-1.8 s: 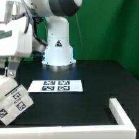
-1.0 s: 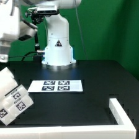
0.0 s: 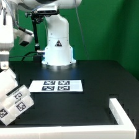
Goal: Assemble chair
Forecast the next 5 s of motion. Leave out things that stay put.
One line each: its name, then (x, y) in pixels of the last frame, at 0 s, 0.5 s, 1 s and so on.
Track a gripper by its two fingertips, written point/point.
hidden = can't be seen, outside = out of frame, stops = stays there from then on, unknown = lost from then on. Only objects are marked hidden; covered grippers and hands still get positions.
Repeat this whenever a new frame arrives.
white chair with marker tags: (9, 98) (10, 98) (9, 97) (11, 99) (12, 99) (13, 99) stops
robot gripper: (4, 70)/(1, 69) (7, 71)/(4, 70) (14, 75)/(12, 73) (25, 81)/(22, 79) (28, 79)/(24, 78) (24, 67)/(16, 68) (19, 54)/(8, 58) (21, 53)/(1, 57) (20, 56)/(0, 58) (15, 63)/(0, 64) (12, 67)/(0, 69)

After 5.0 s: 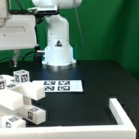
robot gripper: (12, 67)/(0, 69) (11, 71)/(0, 73) (13, 77)/(0, 79) (11, 81)/(0, 82) (8, 81)/(0, 82) (5, 82)/(0, 82) (2, 85)/(0, 83) (3, 86)/(0, 83) (7, 86)/(0, 82) (11, 85)/(0, 80) (17, 78)/(0, 76)

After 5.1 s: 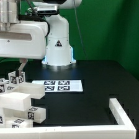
white chair with marker tags: (14, 101) (14, 101) (14, 101) (14, 101) (14, 101) (14, 101) (15, 101) (24, 101) (33, 100) (34, 98) (33, 96)
robot gripper: (18, 77)/(0, 75) (18, 76)/(0, 75) (16, 75)/(0, 76) (13, 78)/(0, 80) (11, 82)/(0, 84) (9, 85)/(0, 86) (7, 88)/(0, 88) (8, 94)/(1, 90) (9, 97)/(1, 89) (10, 87)/(0, 78) (11, 77)/(0, 69)

